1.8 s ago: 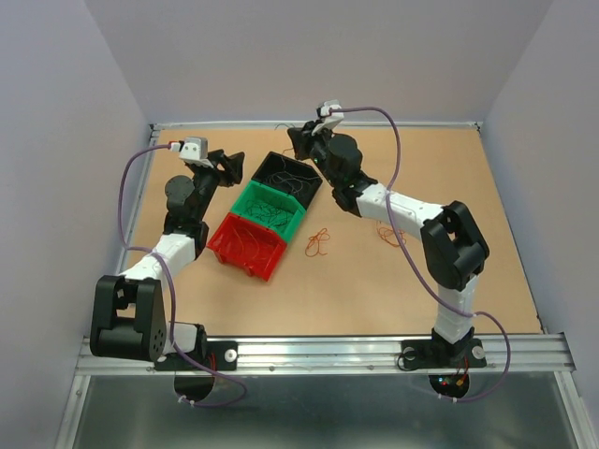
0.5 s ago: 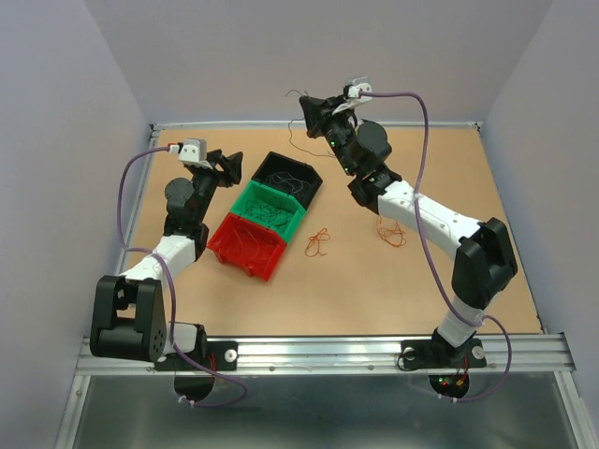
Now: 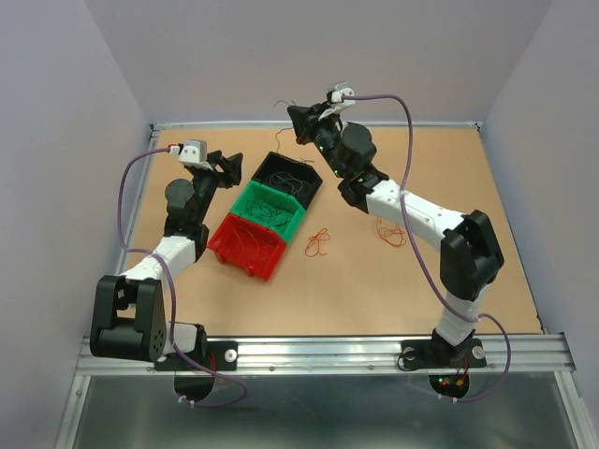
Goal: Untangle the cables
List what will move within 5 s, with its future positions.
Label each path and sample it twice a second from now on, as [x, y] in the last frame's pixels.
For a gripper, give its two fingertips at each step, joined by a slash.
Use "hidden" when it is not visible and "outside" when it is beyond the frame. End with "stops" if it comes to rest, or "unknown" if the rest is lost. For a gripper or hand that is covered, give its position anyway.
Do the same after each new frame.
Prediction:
thin grey cable: [286, 139] [281, 157] [281, 145] [286, 116] [274, 125] [274, 141] [276, 154] [279, 163] [282, 175] [283, 180] [285, 181]
robot's left gripper: [220, 151]/[241, 153] [220, 151]/[240, 153] [220, 151]/[241, 154] [220, 151]/[240, 153] [219, 151]/[240, 153] [218, 150]/[239, 152] [218, 150]/[239, 152] [218, 150]/[239, 152] [218, 150]/[239, 152] [221, 152]/[246, 157] [228, 154]/[256, 165]
robot's right gripper: [288, 106]/[288, 106] [275, 130]/[275, 130] [282, 109]/[282, 109] [284, 77]/[284, 77] [274, 91]/[274, 91] [273, 113]/[273, 113] [270, 133]/[270, 133] [285, 139]/[285, 139] [289, 179]/[289, 179] [287, 179]/[295, 176] [320, 179]/[349, 173]

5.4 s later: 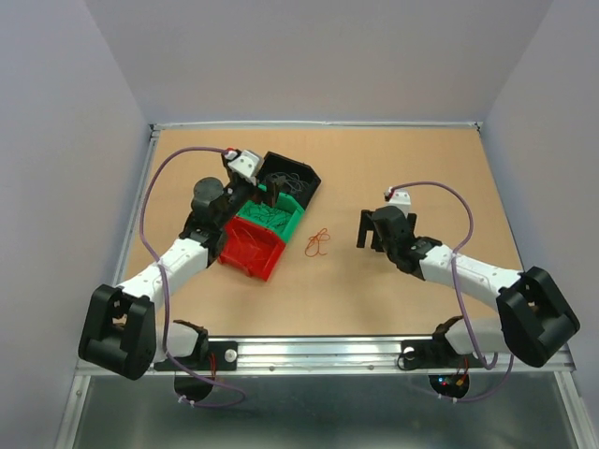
orange looped cable: hidden hidden [377, 211] [377, 211] hidden [376, 210] [343, 218] [281, 234] [250, 242] [250, 247] [250, 247]
robot's left gripper: [255, 159]/[282, 176] [258, 162]/[284, 181] [257, 161]/[284, 181] [254, 158]/[282, 177] [254, 157]/[282, 176] [253, 157]/[281, 175] [252, 156]/[280, 174] [212, 147]/[242, 153] [210, 145]/[239, 150] [213, 145]/[243, 151] [217, 146]/[246, 155]
robot's right gripper: [363, 233]/[393, 235] [375, 228]/[397, 233] [381, 237]/[381, 237] [345, 234]/[372, 234] [373, 208]/[402, 215] [375, 211]/[382, 212] [352, 216]/[352, 216] [288, 240]/[288, 240] [241, 247]/[255, 231] [272, 240]/[292, 225] [298, 242]/[326, 234]

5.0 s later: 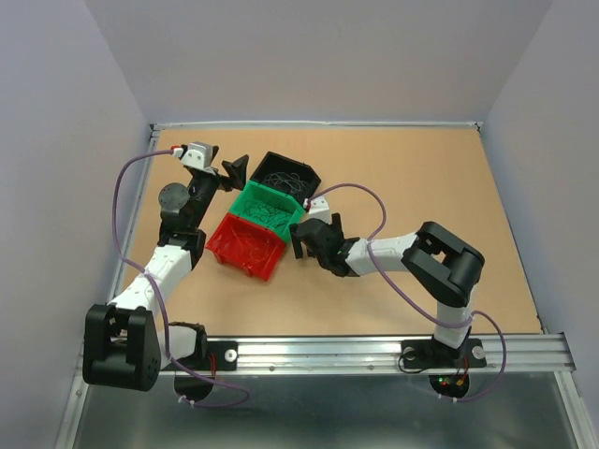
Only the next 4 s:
orange bow-shaped cable: hidden [315, 242] [297, 246] [252, 246] stops
robot's left gripper: [218, 146]/[247, 155] [219, 147]/[248, 156] [219, 147]/[248, 156] [218, 147]/[247, 156] [217, 146]/[246, 155] [218, 147]/[247, 155] [205, 162]/[236, 169] [190, 205]/[225, 215] [193, 209]/[228, 220]
robot's right gripper: [300, 240]/[328, 233] [320, 240]/[320, 240] [292, 242]/[292, 242] [239, 235]/[250, 222] [263, 221]/[282, 202] [336, 219]/[367, 208] [390, 231]/[419, 228] [378, 238]/[409, 234] [376, 239]/[408, 234]

